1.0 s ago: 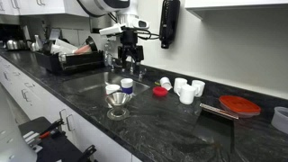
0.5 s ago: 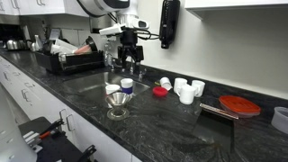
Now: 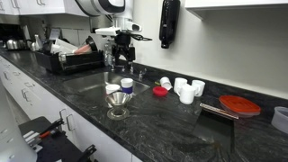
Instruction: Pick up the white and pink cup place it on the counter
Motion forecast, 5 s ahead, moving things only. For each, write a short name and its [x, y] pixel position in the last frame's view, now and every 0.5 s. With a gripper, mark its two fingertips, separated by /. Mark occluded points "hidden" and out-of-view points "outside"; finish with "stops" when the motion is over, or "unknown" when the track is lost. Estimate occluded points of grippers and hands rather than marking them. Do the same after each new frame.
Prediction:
white cup with pink sleeve: [114, 97] [114, 97] [114, 97] [114, 97] [114, 97] [114, 97] [114, 97] [113, 98] [113, 97] [117, 89] [125, 80]
gripper: [129, 69]/[118, 66] [120, 74]/[109, 69] [121, 74]/[110, 69] [120, 82]/[109, 78] [118, 88]/[108, 84] [117, 90]/[107, 85] [122, 92]/[112, 88] [120, 96]/[114, 93] [118, 96]/[116, 95] [118, 88]/[118, 88] [130, 72]/[129, 71]

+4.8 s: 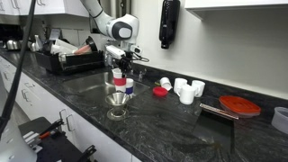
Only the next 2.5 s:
white cup with pink sleeve: [120, 81] [132, 77] [143, 74] [149, 78] [147, 82] [146, 84]
gripper: [123, 78]/[123, 77] [139, 67]/[138, 67] [146, 69]/[145, 68] [151, 73]/[150, 72] [148, 76]/[148, 75] [151, 76]/[149, 72]

